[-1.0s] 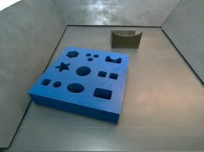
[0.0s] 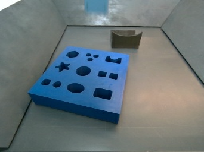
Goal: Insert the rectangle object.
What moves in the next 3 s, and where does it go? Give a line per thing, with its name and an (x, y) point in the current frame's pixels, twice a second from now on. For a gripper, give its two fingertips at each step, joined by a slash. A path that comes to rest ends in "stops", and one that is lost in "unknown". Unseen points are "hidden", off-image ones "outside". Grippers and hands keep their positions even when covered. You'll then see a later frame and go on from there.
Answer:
light blue rectangular block: (96, 3) (98, 26) (100, 49) (102, 72) (101, 75) (100, 79) (99, 81)
robot gripper: outside outside outside (90, 71)/(112, 76) (89, 76)/(111, 81) (89, 80)/(109, 86) (88, 84)/(108, 89)

